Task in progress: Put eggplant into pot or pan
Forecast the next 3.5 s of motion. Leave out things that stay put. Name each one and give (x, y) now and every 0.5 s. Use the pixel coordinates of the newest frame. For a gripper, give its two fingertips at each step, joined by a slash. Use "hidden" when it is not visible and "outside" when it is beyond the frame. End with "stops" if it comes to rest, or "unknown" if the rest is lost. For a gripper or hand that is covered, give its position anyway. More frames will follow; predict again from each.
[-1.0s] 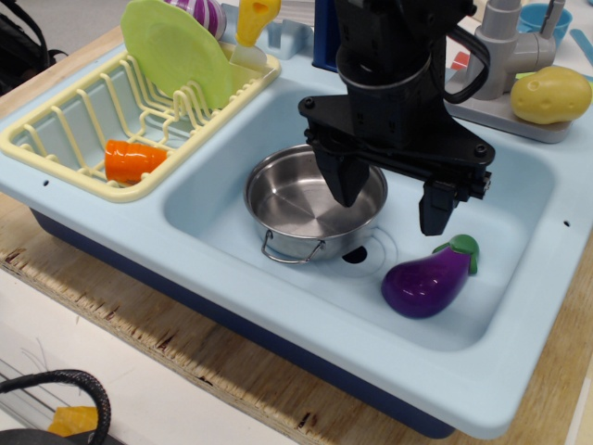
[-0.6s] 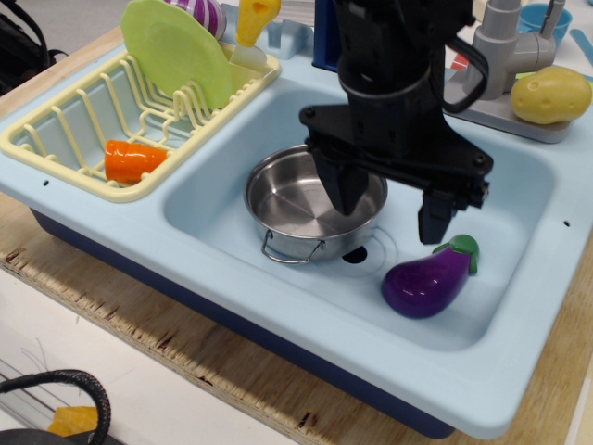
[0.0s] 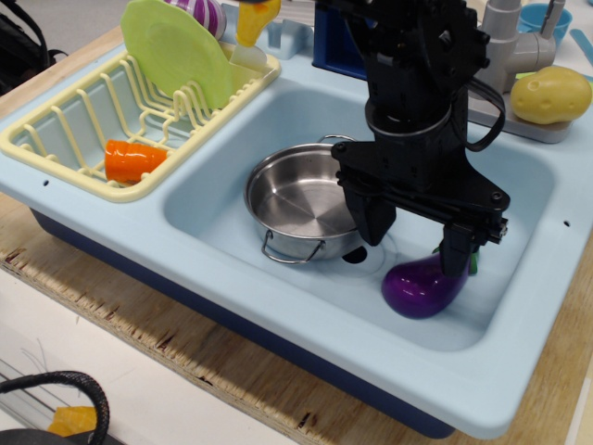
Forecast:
purple toy eggplant: (431, 279) (428, 280) (423, 281) (408, 283) (436, 254) (385, 187) (331, 161) (317, 198)
black robot gripper: (373, 245)/(452, 275) (385, 261)/(460, 291) (392, 271)/(460, 299) (385, 275)/(445, 305) (411, 243)/(477, 272) (360, 178)/(422, 202) (308, 153)/(366, 175) (281, 160)/(354, 182)

